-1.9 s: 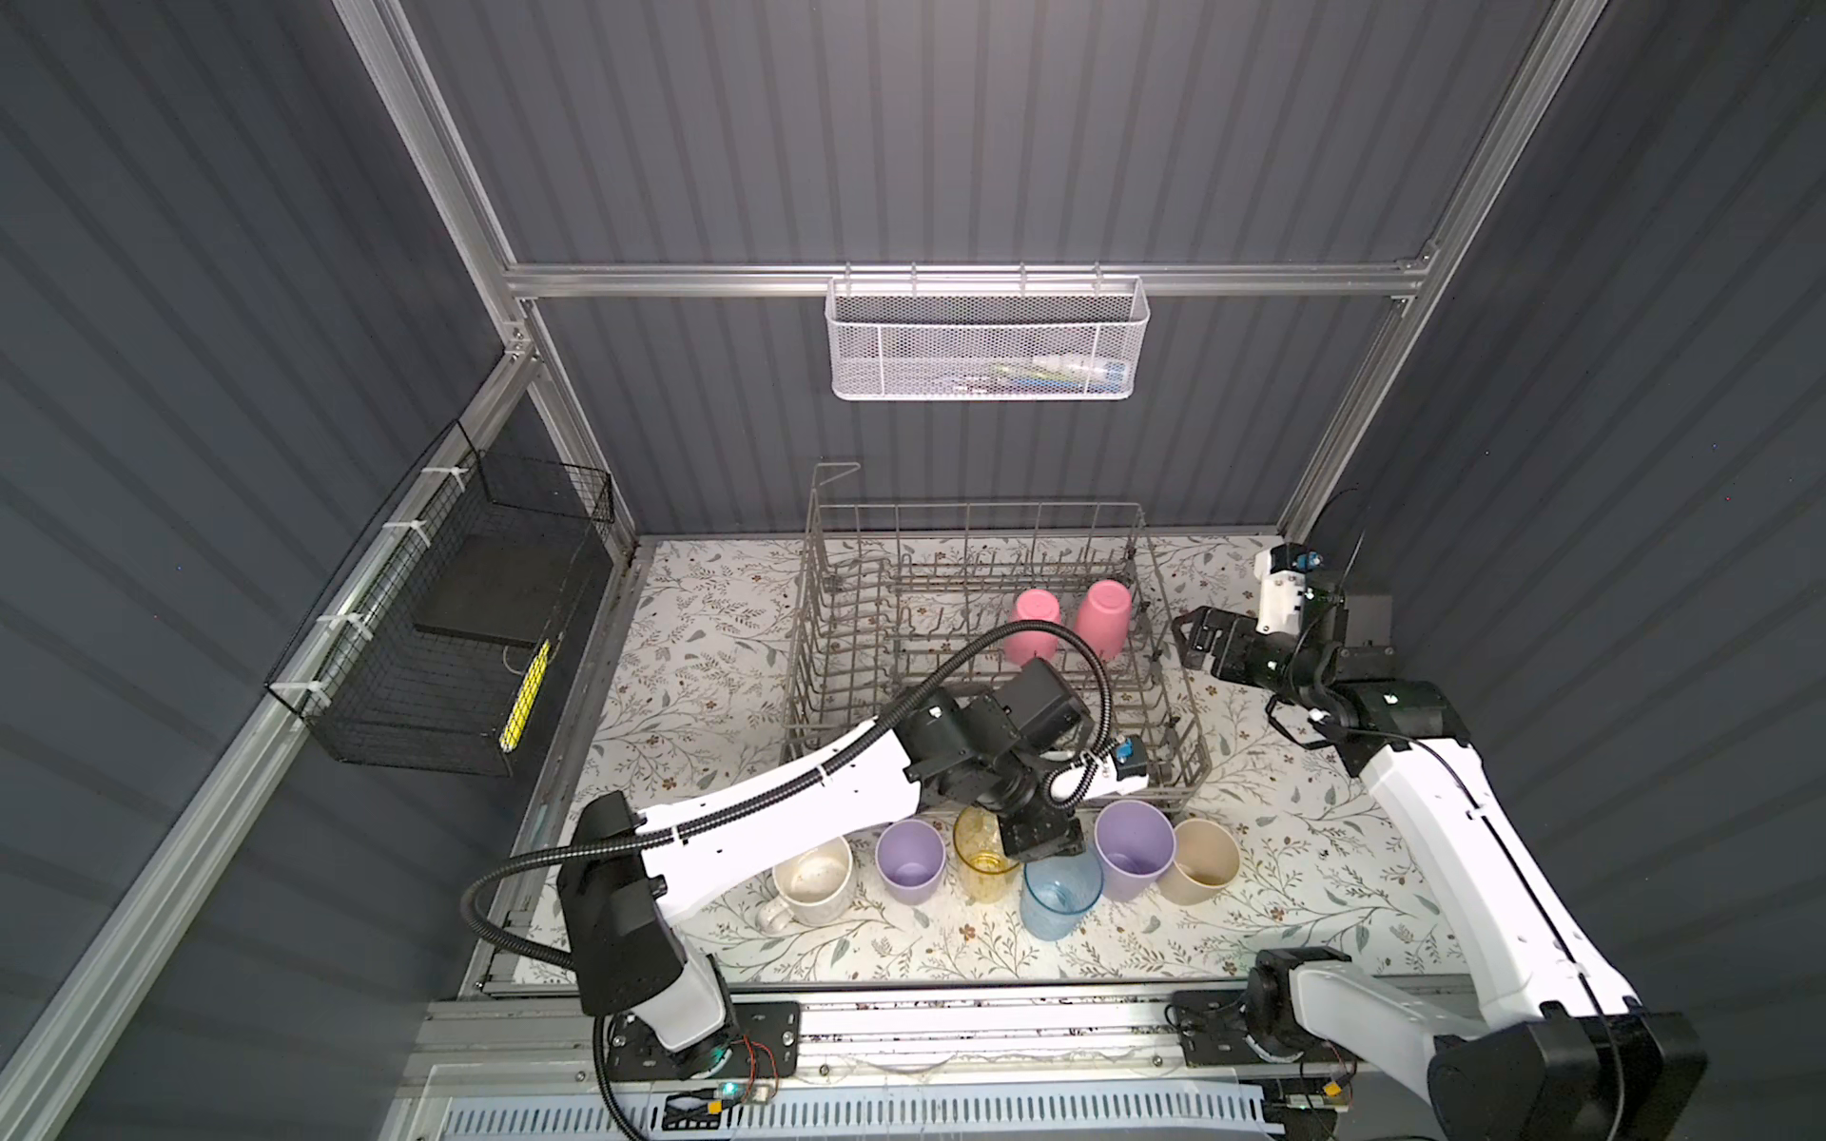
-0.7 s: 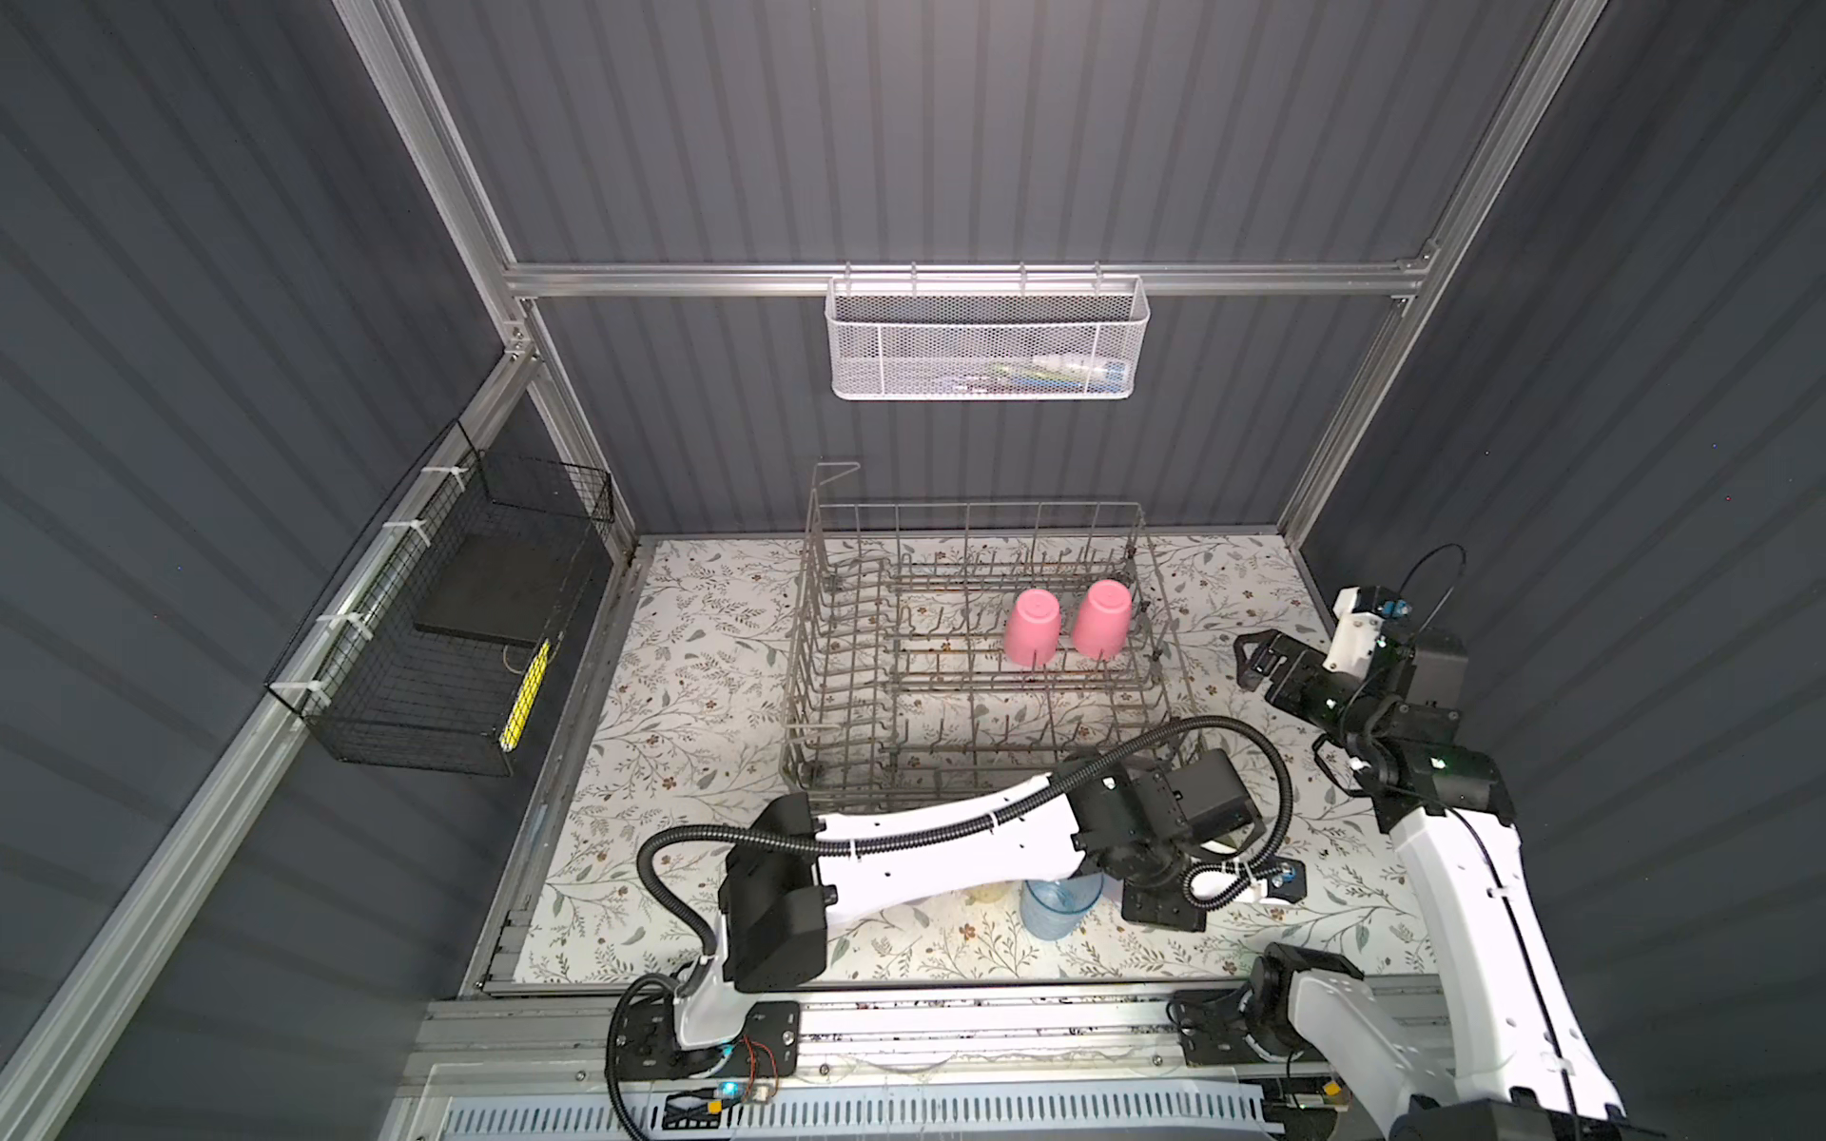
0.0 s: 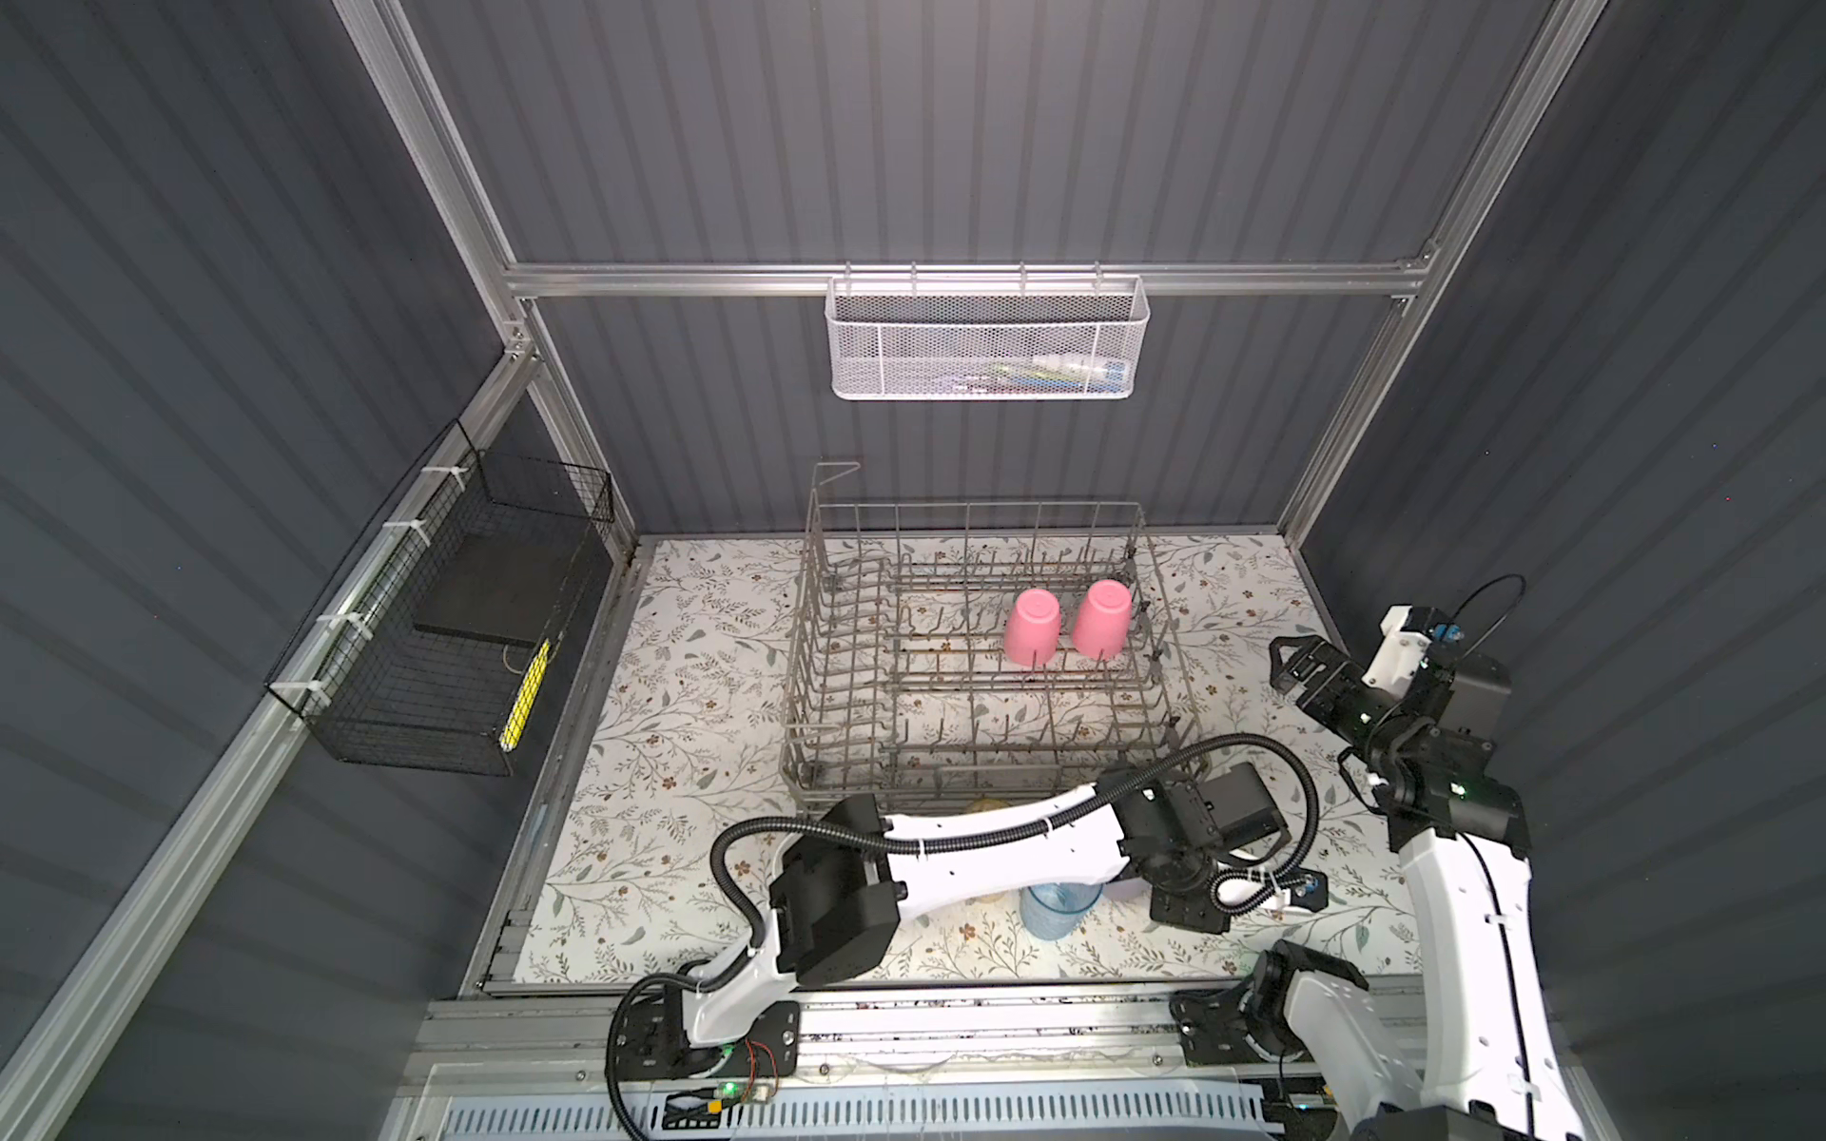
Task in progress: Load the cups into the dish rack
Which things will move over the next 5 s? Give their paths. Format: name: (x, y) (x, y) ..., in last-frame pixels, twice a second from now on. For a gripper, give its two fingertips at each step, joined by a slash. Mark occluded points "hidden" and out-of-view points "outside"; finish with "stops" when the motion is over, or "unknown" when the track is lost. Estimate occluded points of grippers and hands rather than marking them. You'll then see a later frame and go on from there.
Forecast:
beige cup: hidden hidden hidden hidden hidden (1190, 767) (1132, 690) (1056, 616) (1066, 614) stops
robot's left gripper: (1217, 882)/(1214, 922) (1219, 875)/(1217, 910) (1219, 882)/(1218, 899) (1217, 899)/(1216, 903) (1228, 890)/(1228, 893) (1237, 837)/(1237, 841) (1118, 709)/(1119, 712) (1036, 639)/(1038, 642) stops
robot's right gripper: (1275, 643)/(1334, 684) (1278, 638)/(1335, 679) (1275, 638)/(1331, 679) (1275, 639)/(1330, 681) (1285, 639)/(1339, 681) (1300, 623)/(1346, 666) (1282, 605)/(1308, 639) (1173, 604)/(1176, 615) (1130, 604)/(1121, 609) (1120, 604)/(1100, 606) (1102, 619)/(1082, 620)

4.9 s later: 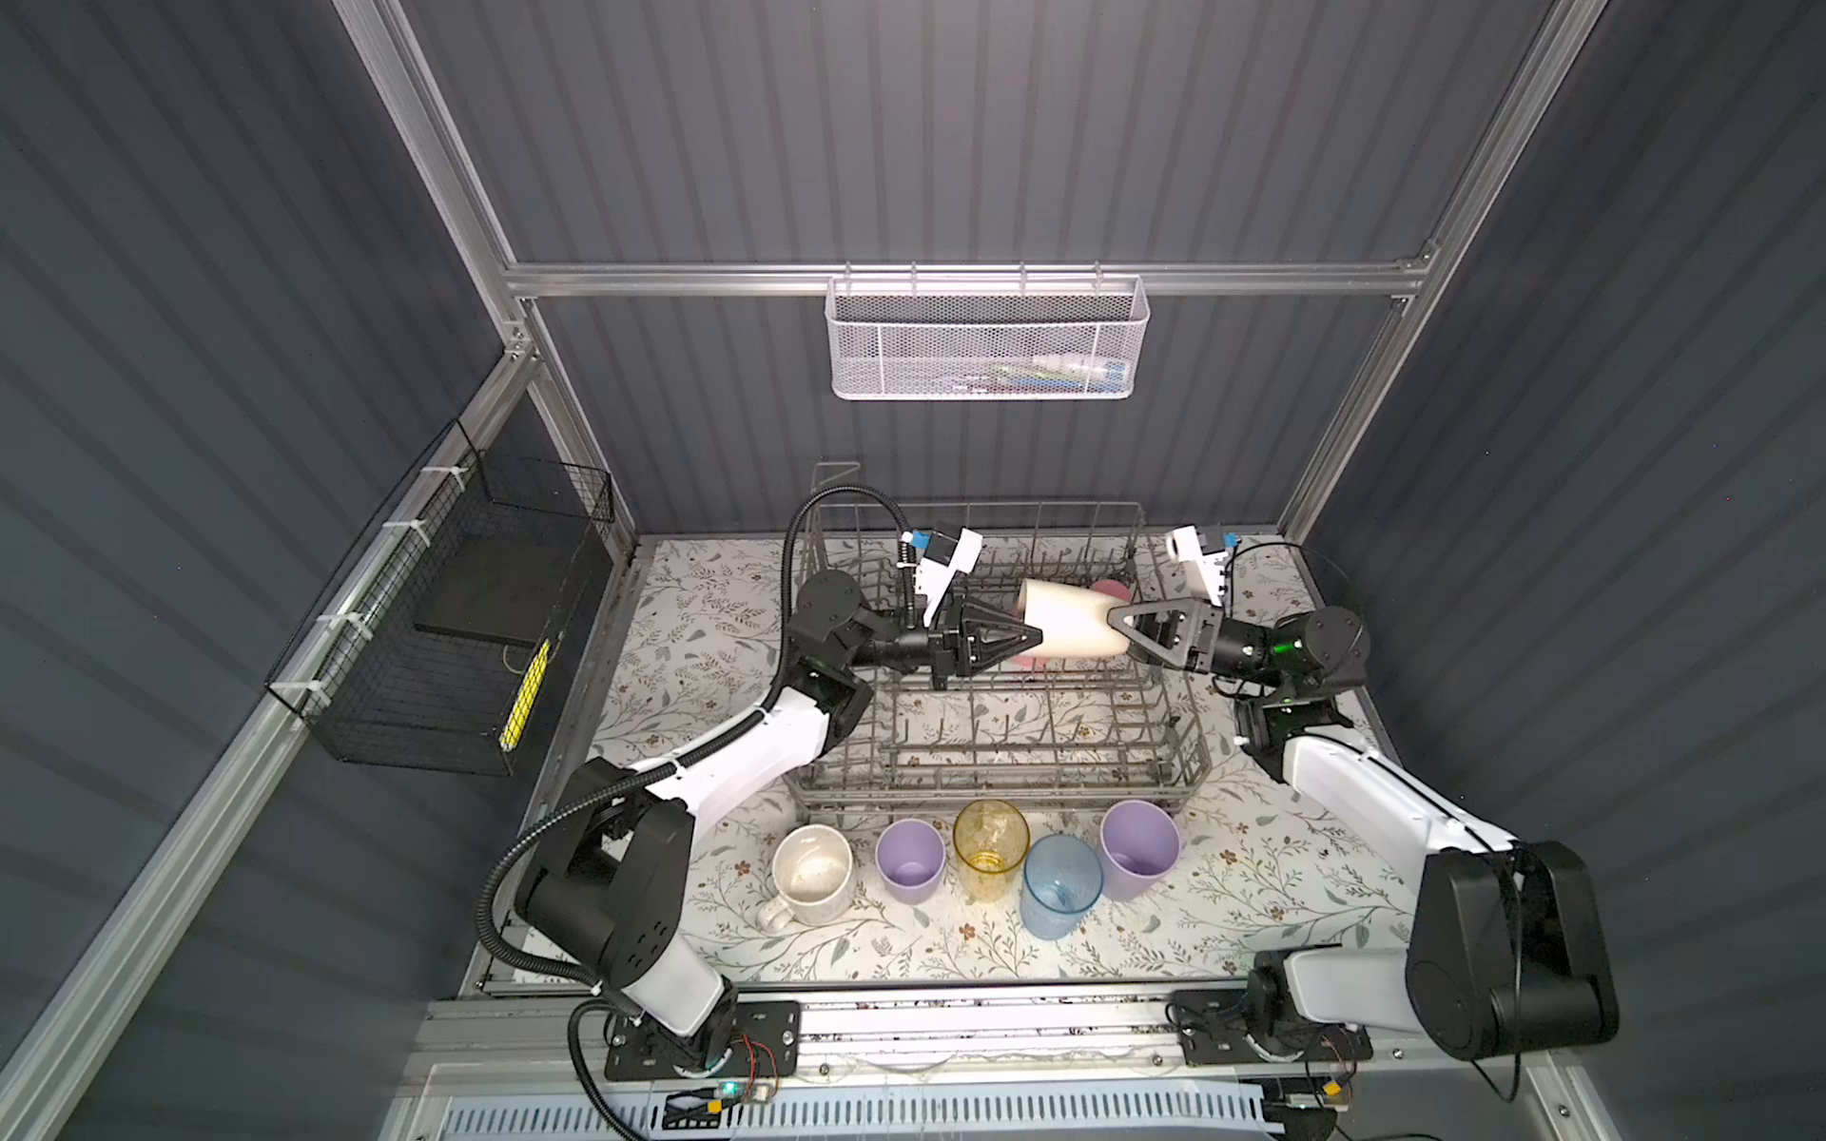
beige cup: (1076, 619) (1076, 619) (1076, 619) (1110, 605) (1130, 623) (1130, 653) (1127, 655) (1120, 660) (1113, 665) stops
robot's left gripper: (1039, 632)/(1039, 634) (1039, 632)/(1039, 634) (1039, 632)/(1039, 635) (1014, 614)/(1017, 639) (1001, 617)/(1007, 644) (997, 628)/(1005, 653) stops
robot's right gripper: (1106, 618)/(1086, 618) (1088, 617)/(1070, 619) (1081, 617)/(1065, 620) (1114, 601)/(1108, 607) (1129, 628)/(1167, 634) (1117, 645)/(1165, 642) (1108, 640)/(1157, 635) (1102, 650)/(1150, 644) (1094, 656)/(1143, 648) (1085, 656)/(1144, 646) (1091, 640)/(1155, 629)

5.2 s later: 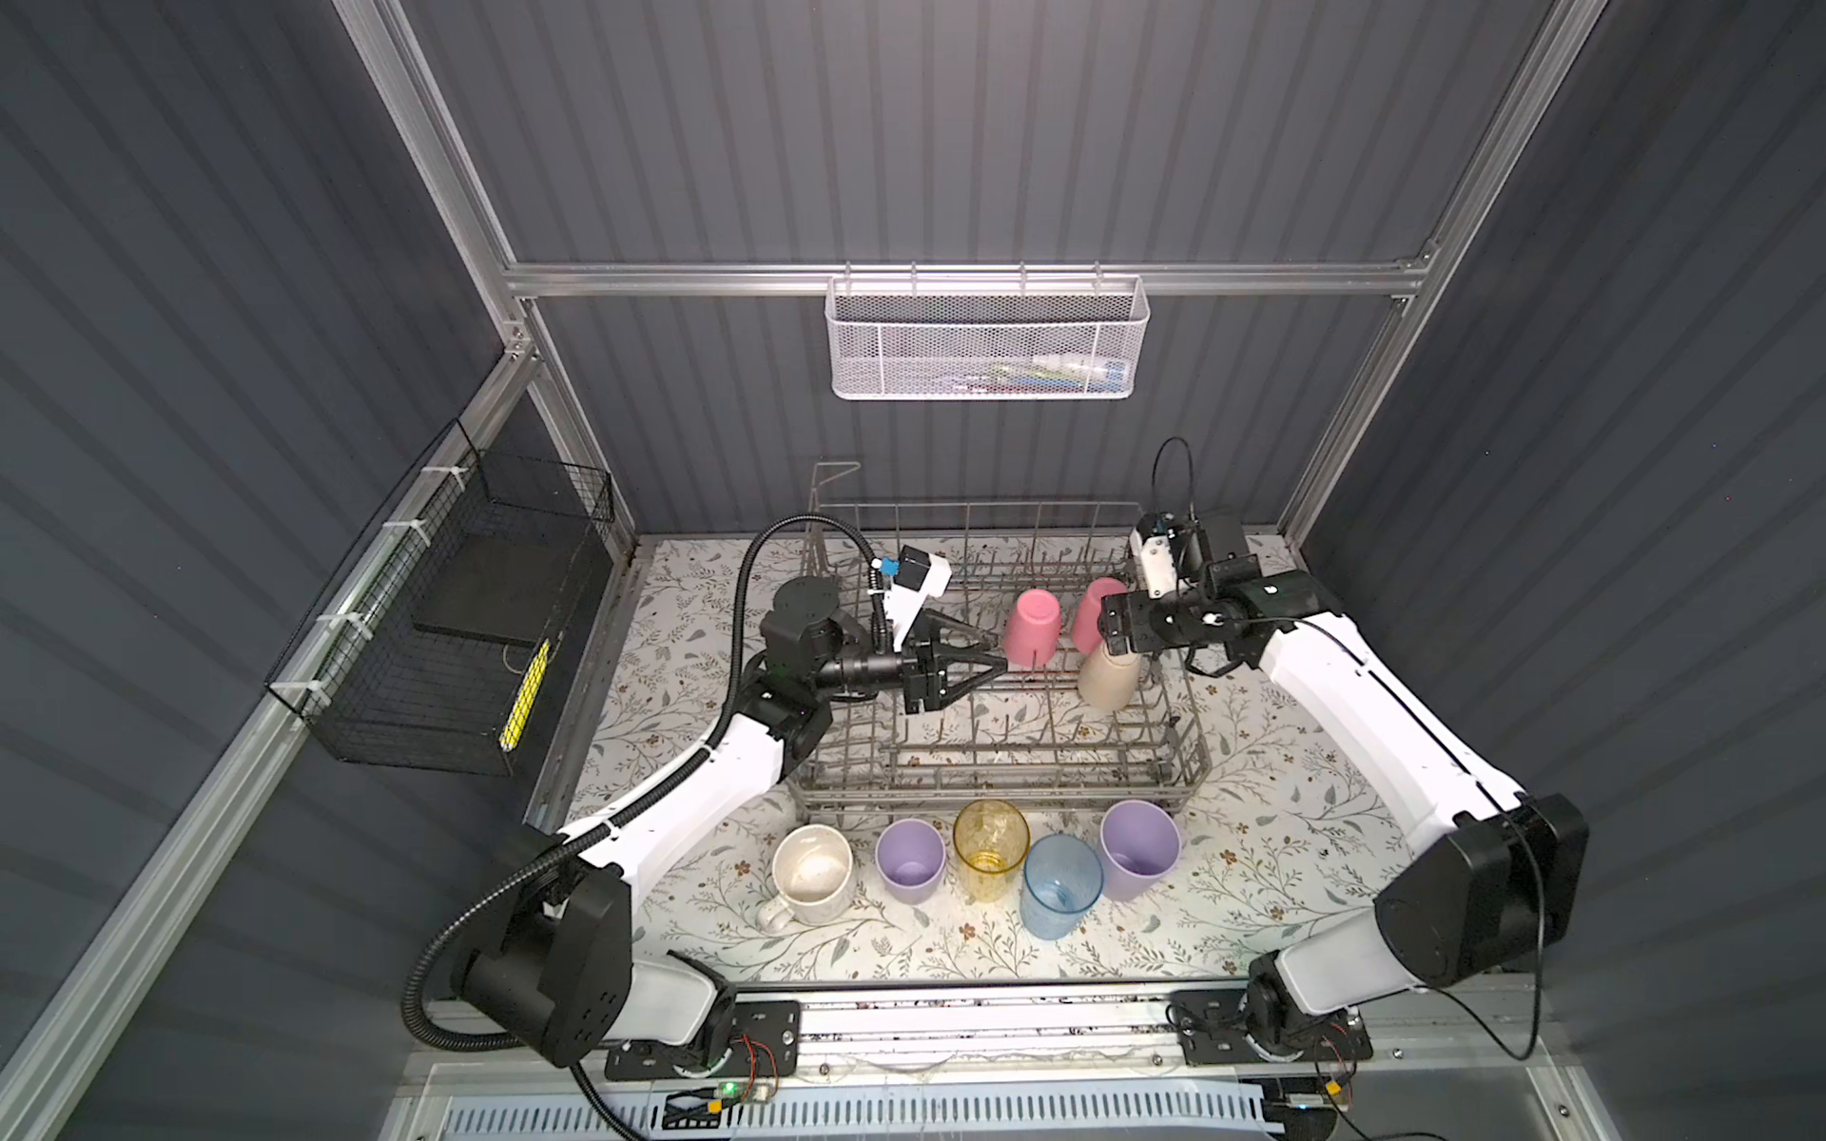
tall purple cup: (1136, 850) (1136, 850) (1136, 850) (1136, 850) (1136, 850) hidden hidden hidden hidden (1168, 836) (1153, 752)
robot's left gripper: (996, 640)/(1004, 663) (1026, 653)/(1037, 682) (1081, 699)/(1094, 738) (1154, 784)/(1163, 831) (1151, 818)/(1157, 869) (1146, 839)/(1149, 889) (1144, 859)/(1146, 902) (1149, 874)/(1149, 887) (1150, 888)/(1150, 892) (1173, 869)/(1173, 874) (1114, 763)/(1114, 767)
robot's right gripper: (1099, 626)/(1166, 616) (1119, 619)/(1187, 615) (1178, 606)/(1238, 624) (1204, 602)/(1257, 630) (1210, 610)/(1262, 639) (1209, 616)/(1260, 646) (1209, 618)/(1260, 648) (1212, 616)/(1262, 645) (1214, 617)/(1262, 648) (1215, 618)/(1261, 648) (1201, 606)/(1230, 628)

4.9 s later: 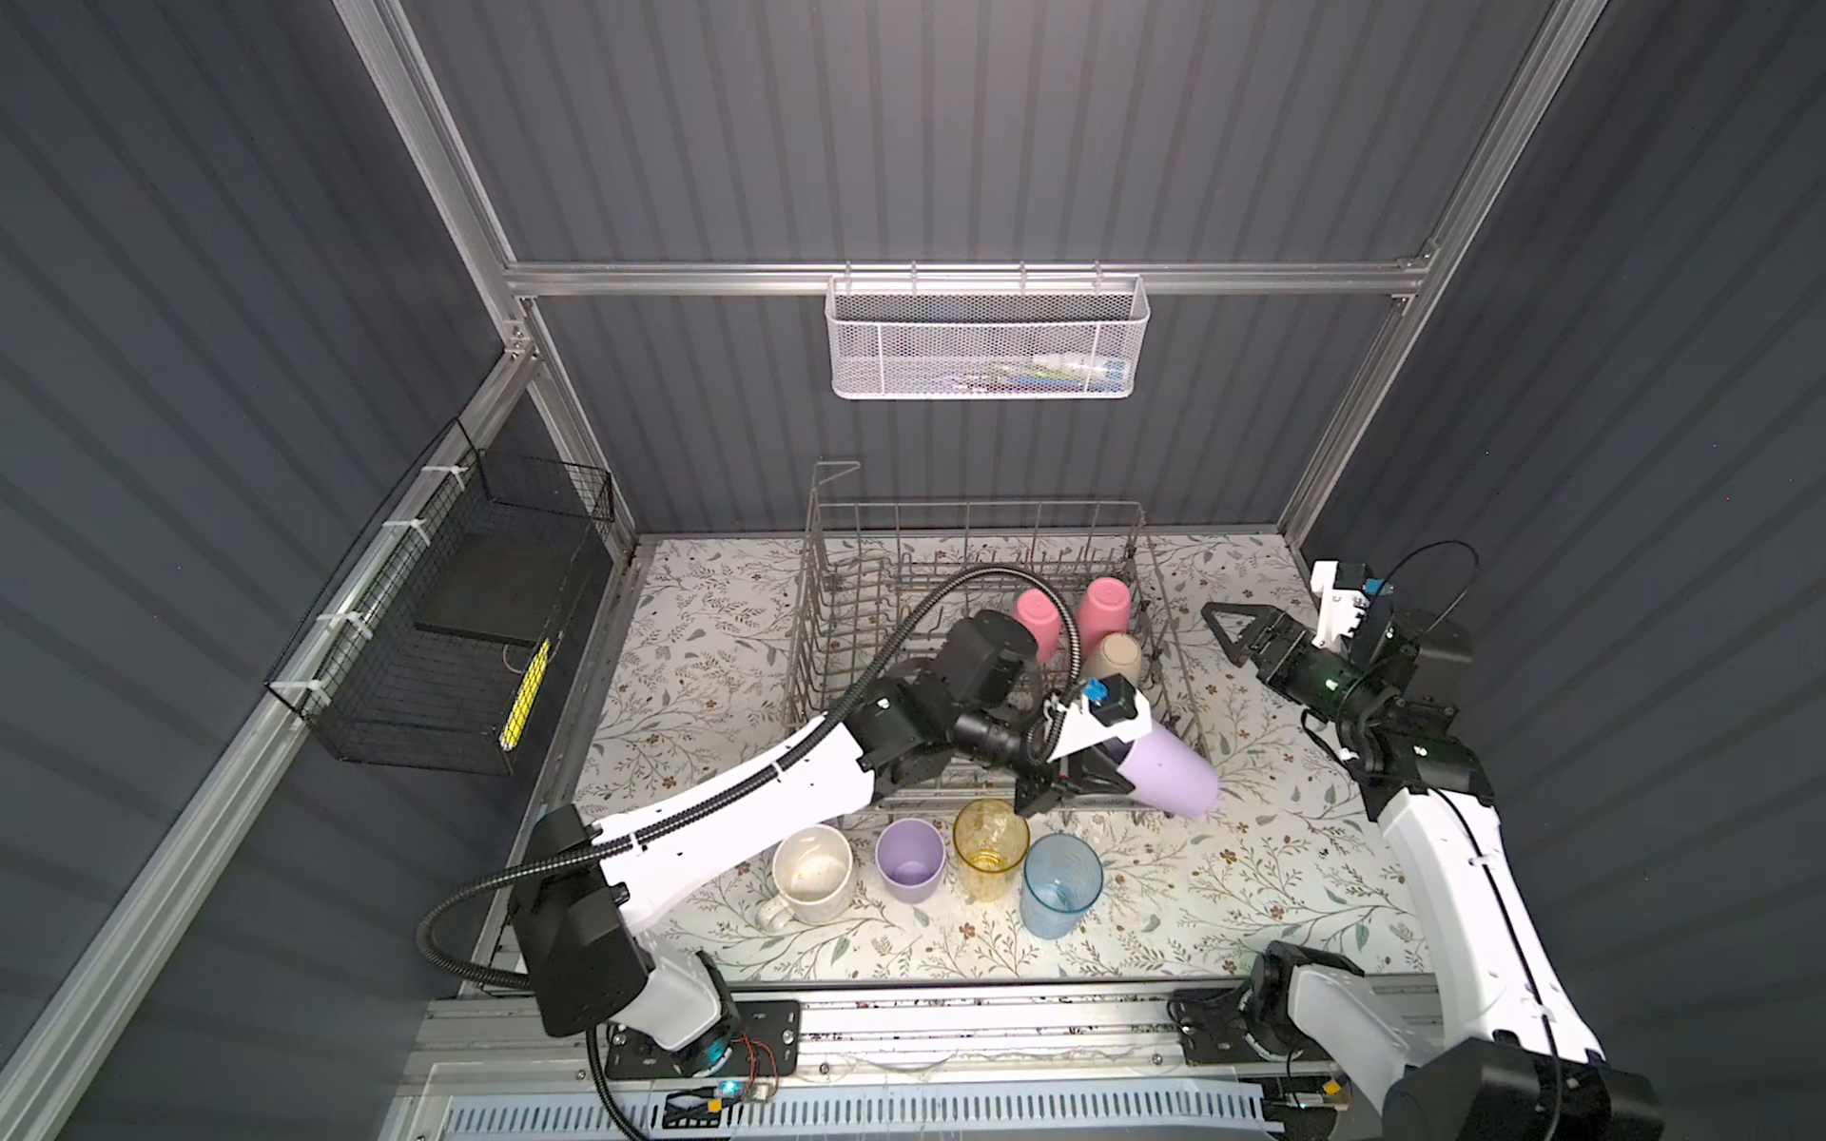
tall purple cup: (1161, 767) (1118, 690) (1093, 636) (1093, 636) (1098, 629) (1098, 626) (1099, 620) (1116, 612) (1132, 604) (1107, 606) (1071, 612)
robot's left gripper: (1132, 788)/(1132, 792) (1075, 703)/(1075, 706) (1050, 647)/(1050, 649) (1048, 641)/(1047, 642) (1051, 632)/(1051, 634) (1054, 632)/(1053, 634) (1053, 630)/(1052, 631) (1058, 617)/(1053, 630) (1052, 602)/(1053, 621) (992, 577)/(1011, 606) (923, 590)/(971, 630)
robot's right gripper: (1206, 609)/(1240, 634) (1193, 604)/(1196, 616) (1169, 611)/(1149, 613) (1149, 623)/(1129, 620) (1121, 640)/(1118, 629) (1106, 641)/(1108, 636) (1104, 630)/(1105, 627) (1121, 622)/(1125, 619) (1143, 612)/(1156, 613) (1114, 610)/(1147, 610) (1070, 606)/(1113, 600)

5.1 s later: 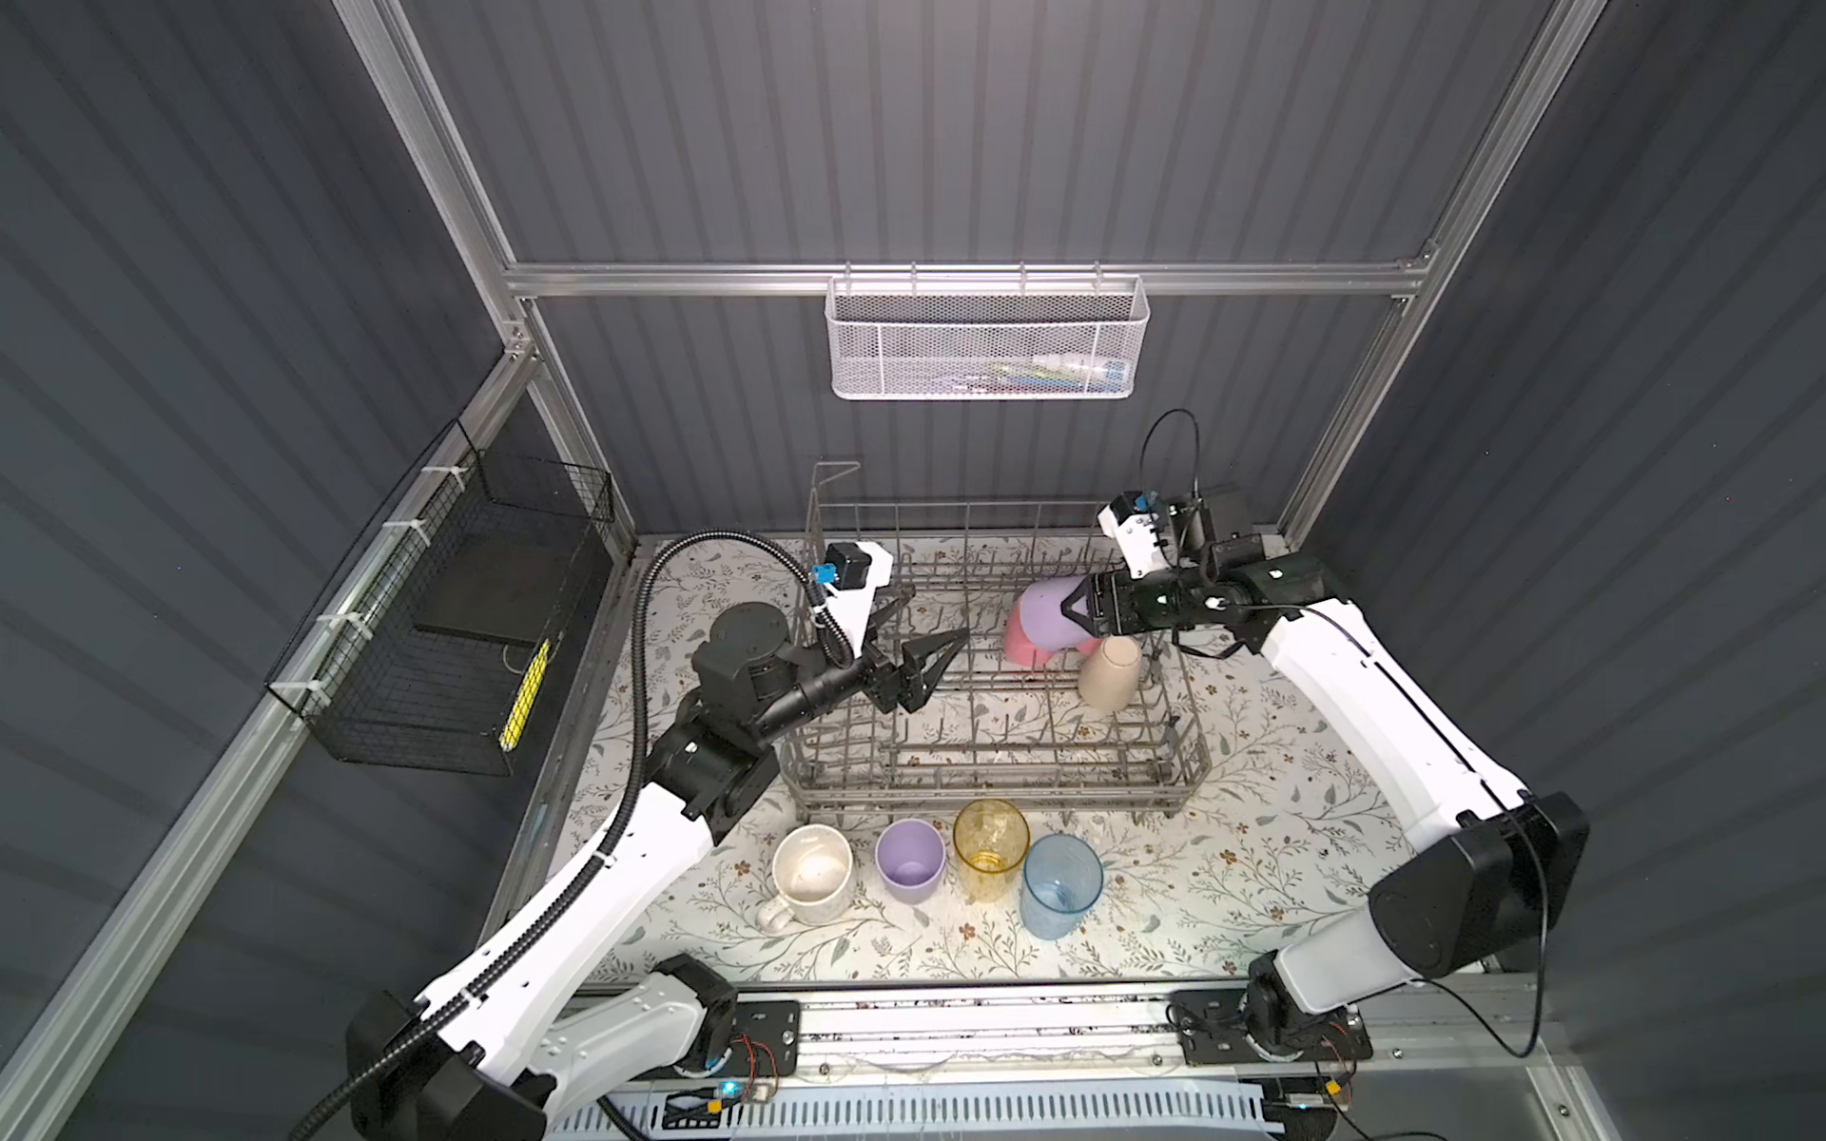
tall purple cup: (1064, 613) (1052, 630) (1041, 636) (1033, 640) (1029, 647) (1027, 652) (1023, 658) (1018, 669) stops
robot's right gripper: (1065, 608)/(1109, 602) (1042, 623)/(1086, 611) (1035, 632)/(1079, 620) (1023, 635)/(1066, 622) (1022, 641)/(1065, 627) (1017, 652)/(1059, 637) (1011, 654)/(1053, 638) (1006, 663)/(1047, 646) (1002, 669)/(1043, 651) (1000, 670)/(1043, 650) (996, 660)/(1050, 635)

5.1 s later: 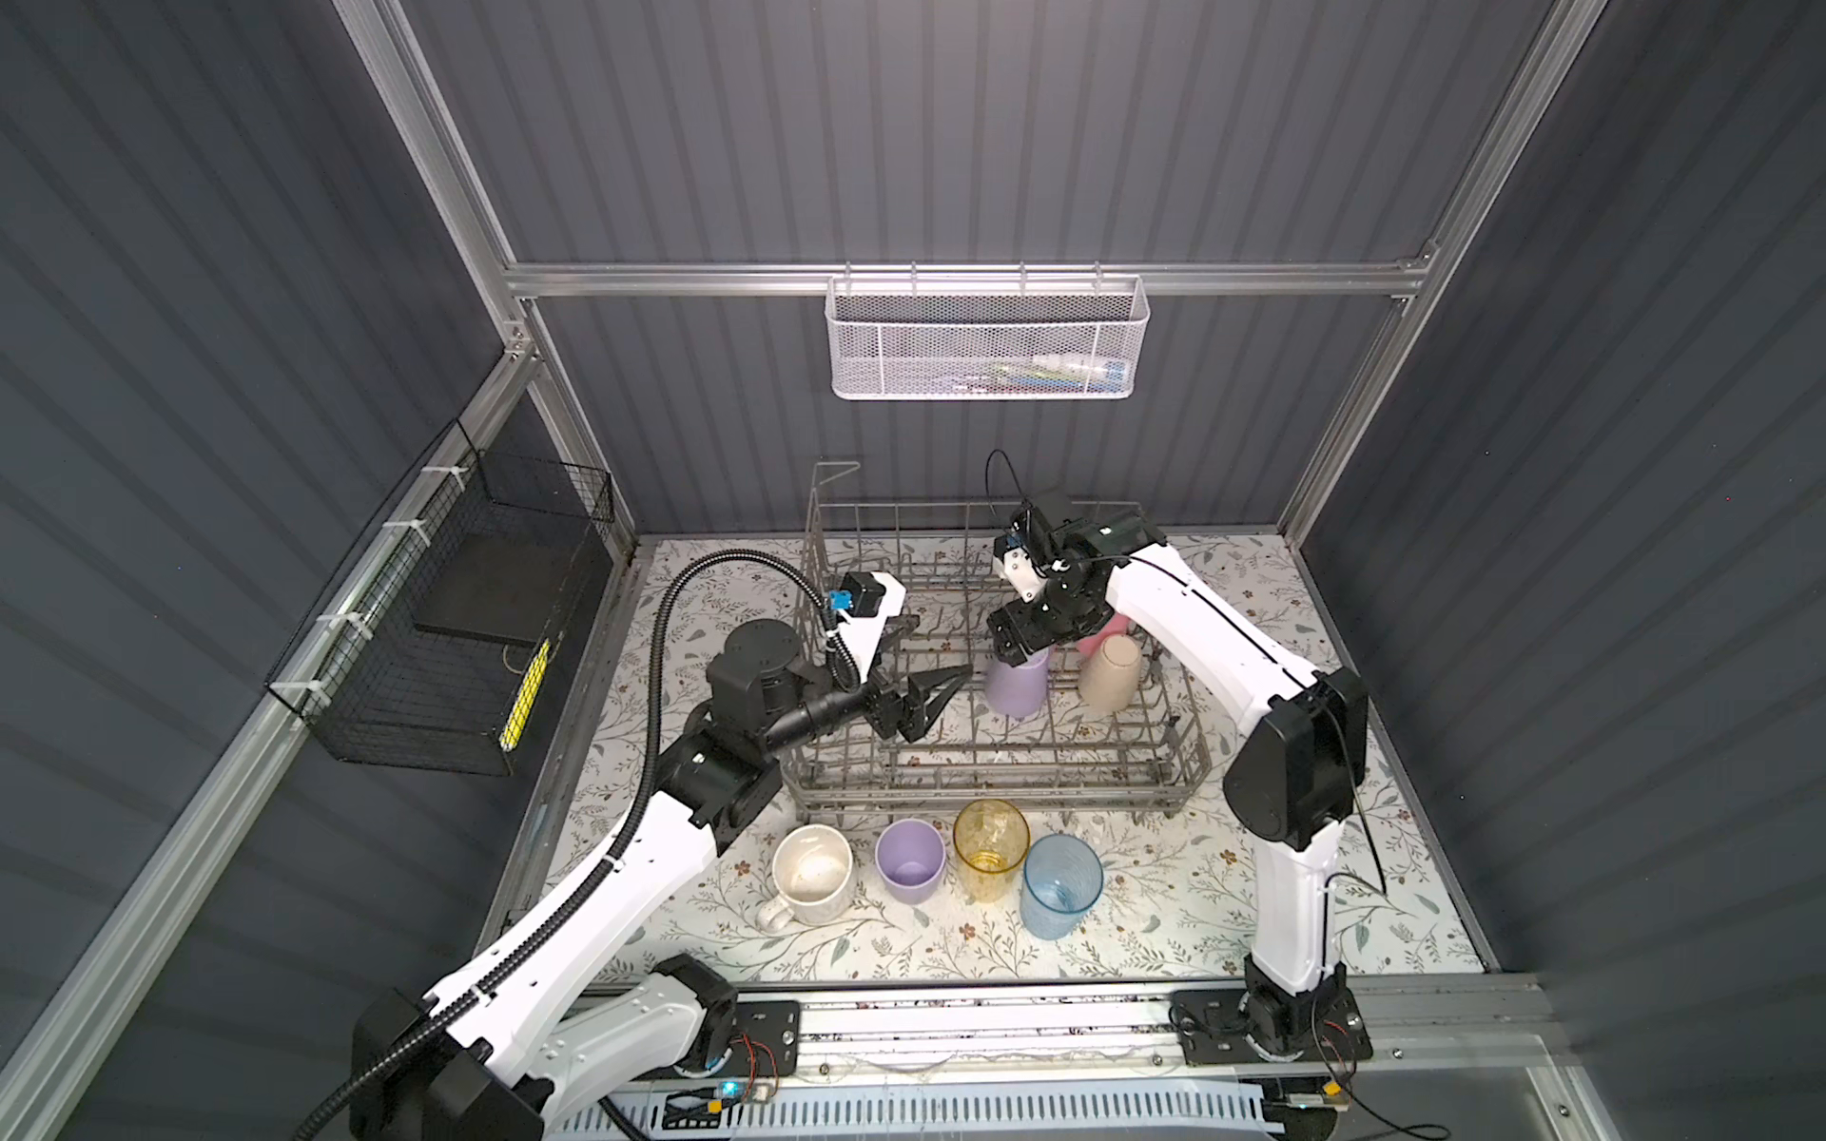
robot's left gripper: (921, 622)/(970, 669) (923, 624)/(971, 670) (924, 629)/(972, 673) (940, 646)/(982, 686) (1018, 686)/(1048, 742) (1055, 733)/(1076, 799) (1086, 817)/(1095, 889) (1082, 867)/(1086, 929) (1091, 887)/(1093, 936) (1084, 913)/(1085, 925) (1090, 922)/(1091, 927)
robot's right gripper: (998, 656)/(1054, 631) (1015, 645)/(1075, 620) (1057, 634)/(1119, 614) (1082, 693)/(1136, 670) (1101, 694)/(1156, 684) (1153, 668)/(1206, 680) (1151, 673)/(1203, 686) (1146, 684)/(1198, 698) stops

